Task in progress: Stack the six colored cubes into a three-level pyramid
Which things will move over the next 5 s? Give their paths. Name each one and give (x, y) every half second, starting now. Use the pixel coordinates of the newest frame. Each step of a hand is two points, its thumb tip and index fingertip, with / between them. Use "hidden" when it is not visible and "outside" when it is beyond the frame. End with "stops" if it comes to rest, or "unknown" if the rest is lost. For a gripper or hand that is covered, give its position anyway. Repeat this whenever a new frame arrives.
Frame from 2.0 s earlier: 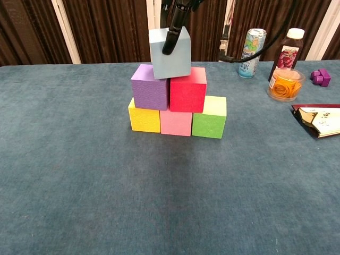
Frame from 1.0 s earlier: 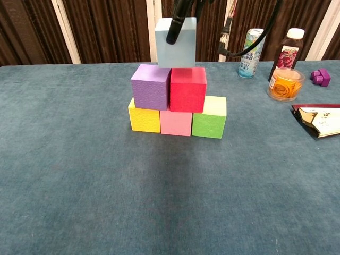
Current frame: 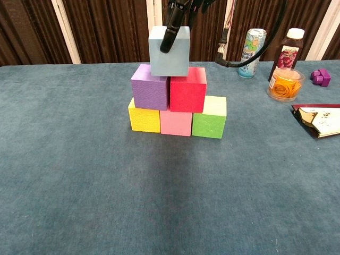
right robot hand: (164, 51)/(169, 32) (164, 53)/(169, 34) (164, 55)/(169, 36) (164, 56)/(168, 37) (166, 56)/(170, 37) (166, 57)/(171, 38) (167, 59)/(167, 37) (168, 55)/(167, 22) (208, 29)/(210, 6) (281, 5)/(285, 0) (331, 5)/(335, 0)

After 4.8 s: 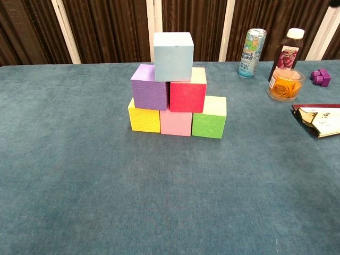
left robot hand: outside outside (12, 118)/(37, 64) (38, 126)/(60, 73) (75, 130)/(93, 79) (91, 130)/(108, 81) (98, 135)/(115, 86) (104, 138)/(122, 89) (110, 140)/(129, 90) (115, 142)/(133, 92) (118, 143)/(137, 93)

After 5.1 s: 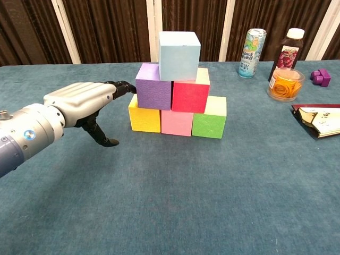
light blue cube: (179, 56) (175, 56) (175, 56) (175, 56) (175, 56) (175, 56) (175, 56) (175, 56) (175, 56) (173, 56) (171, 56)
red cube: (191, 90) (188, 90) (188, 90) (188, 90) (188, 90) (188, 90) (188, 90) (188, 90) (187, 90) (186, 90) (184, 90)
left robot hand: (118, 143)/(138, 92) (113, 137)/(131, 89) (64, 95)/(81, 41) (10, 72)/(24, 16) outside outside outside outside outside outside outside
right robot hand: outside outside outside (320, 172)/(305, 114) (272, 177)/(257, 122) (251, 173)/(241, 122) (243, 172)/(234, 123) (235, 171)/(228, 123) (231, 169)/(225, 121) (228, 168)/(223, 120) (228, 165)/(223, 118)

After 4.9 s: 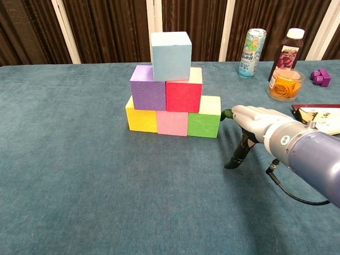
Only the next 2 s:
right robot hand: (225, 167)/(220, 120) (240, 160)/(234, 112) (316, 129)/(312, 75) outside outside

